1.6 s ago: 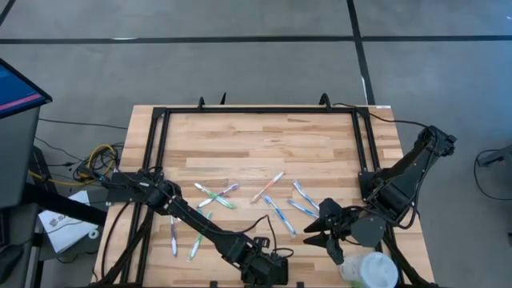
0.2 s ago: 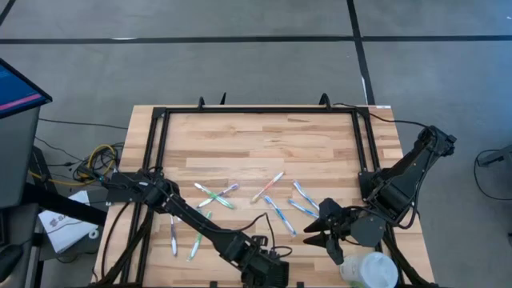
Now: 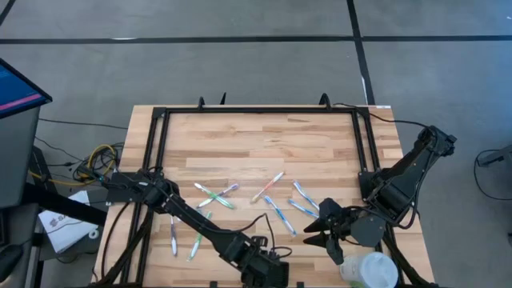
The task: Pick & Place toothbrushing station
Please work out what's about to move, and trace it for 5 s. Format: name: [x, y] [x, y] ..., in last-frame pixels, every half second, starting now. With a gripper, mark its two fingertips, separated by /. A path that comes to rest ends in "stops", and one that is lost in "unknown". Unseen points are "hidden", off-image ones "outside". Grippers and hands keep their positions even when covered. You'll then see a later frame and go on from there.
robot's left gripper: [264, 267]/[263, 279] [264, 267]/[262, 279] [263, 265]/[262, 277] [262, 269]/[261, 276] [262, 269]/[261, 276] [262, 269]/[261, 277] [262, 265]/[262, 273] [267, 242]/[269, 250] [239, 227]/[241, 233] [195, 207]/[196, 208] [181, 211]/[181, 211]
robot's right gripper: [304, 241]/[305, 232] [304, 241]/[304, 232] [304, 241]/[304, 232] [303, 239]/[303, 230] [302, 238]/[303, 228] [303, 238]/[303, 228] [303, 238]/[303, 228] [298, 233]/[299, 224] [279, 209]/[280, 201] [268, 178]/[271, 172] [262, 172]/[266, 167]

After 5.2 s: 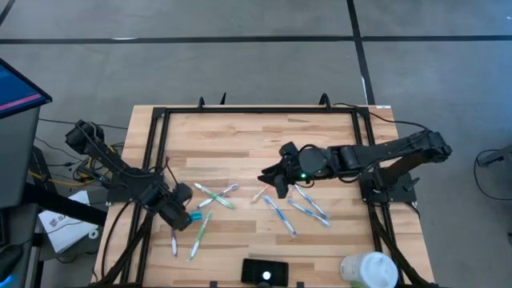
teal toothpaste tube with white cap: [190, 217] [190, 217] [190, 218] [194, 218] [209, 214] [227, 214] [245, 219] [245, 221] [246, 223] stops
robot's left gripper: [183, 210]/[183, 211] [181, 214]/[184, 224] [183, 210]/[188, 224] [192, 215]/[196, 226] [209, 214]/[211, 221] [223, 206]/[226, 213] [246, 216]/[247, 224] [247, 218]/[248, 226] [246, 221]/[247, 229] stops
robot's right gripper: [258, 178]/[261, 172] [254, 183]/[257, 178] [254, 183]/[257, 178] [254, 185]/[257, 179] [254, 186]/[257, 181] [254, 187]/[257, 181] [258, 192]/[261, 186] [274, 212]/[276, 204] [263, 220]/[263, 215] [264, 222]/[264, 222] [263, 227]/[263, 227]

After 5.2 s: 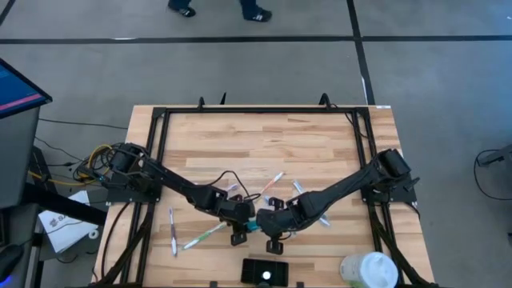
teal toothpaste tube with white cap: [250, 226] [250, 226] [250, 226] [248, 226] [249, 227] [249, 228] [249, 228] [251, 227] [261, 225] [267, 222] [267, 222]
robot's left gripper: [249, 224]/[250, 231] [249, 224]/[250, 232] [249, 223]/[250, 231] [246, 224]/[247, 232] [246, 223]/[248, 233] [237, 223]/[239, 234] [229, 231]/[230, 237] [237, 229]/[238, 230] [247, 224]/[247, 224] [250, 226]/[250, 226] [247, 234]/[247, 235]
robot's right gripper: [262, 231]/[262, 231] [260, 234]/[262, 224] [258, 234]/[260, 218] [258, 233]/[260, 218] [257, 232]/[260, 217] [257, 233]/[259, 217] [254, 230]/[255, 215] [255, 229]/[256, 214] [260, 232]/[261, 217] [269, 228]/[271, 213] [273, 228]/[274, 213]

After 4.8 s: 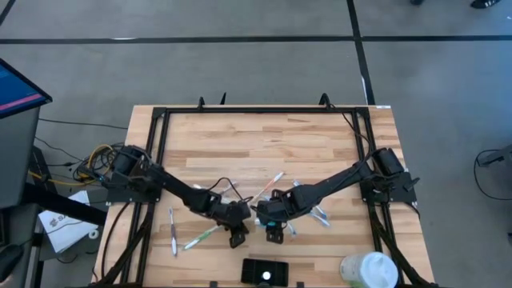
teal toothpaste tube with white cap: [267, 222] [267, 222] [267, 222] [267, 222] [266, 222] [258, 221] [250, 221] [240, 216] [223, 193] [212, 168] [209, 166]
robot's left gripper: [247, 233]/[247, 233] [246, 236]/[246, 236] [246, 235]/[246, 236] [246, 235]/[246, 235] [247, 233]/[247, 233] [247, 234]/[247, 234] [246, 233]/[246, 234] [229, 201]/[229, 202] [210, 197]/[210, 197] [210, 198]/[209, 200] [210, 170]/[202, 185]
robot's right gripper: [267, 228]/[269, 214] [273, 230]/[274, 216] [271, 227]/[271, 212] [275, 229]/[276, 215] [273, 230]/[274, 215] [273, 229]/[274, 216] [271, 228]/[272, 223] [245, 219]/[246, 214] [228, 197]/[229, 192] [219, 174]/[220, 169] [215, 176]/[215, 171]

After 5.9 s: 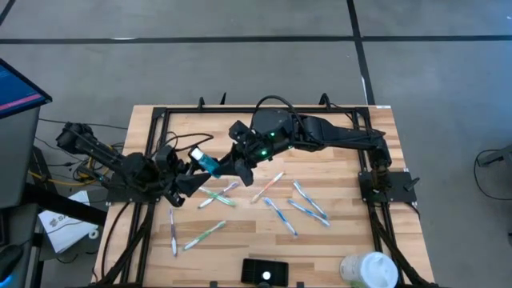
teal toothpaste tube with white cap: [206, 163] [206, 164] [206, 165] [205, 165] [205, 166] [207, 169] [215, 187] [228, 202] [243, 205] [248, 201] [248, 201]
robot's left gripper: [218, 161]/[211, 175] [216, 163]/[210, 172] [215, 164]/[210, 172] [215, 164]/[210, 171] [214, 164]/[209, 171] [217, 168]/[212, 174] [221, 185]/[218, 192] [237, 202]/[236, 210] [247, 201]/[249, 210] [250, 199]/[252, 207] [249, 198]/[251, 206]
robot's right gripper: [214, 171]/[215, 167] [214, 172]/[215, 168] [214, 173]/[215, 169] [214, 174]/[215, 170] [214, 178]/[217, 168] [221, 188]/[221, 178] [240, 180]/[241, 170] [250, 178]/[254, 168] [256, 180]/[265, 169] [255, 196]/[266, 188] [249, 196]/[259, 187]

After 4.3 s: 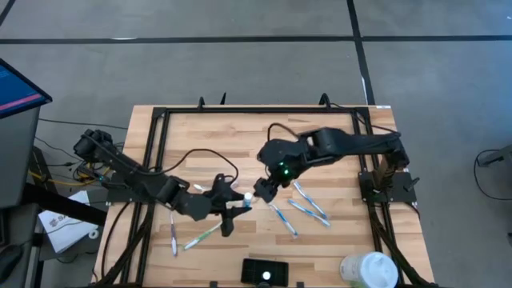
robot's right gripper: [255, 193]/[265, 184] [251, 192]/[263, 185] [250, 198]/[257, 186] [249, 198]/[260, 191] [243, 202]/[254, 196] [243, 203]/[254, 197] [244, 202]/[251, 198] [244, 204]/[251, 199] stops

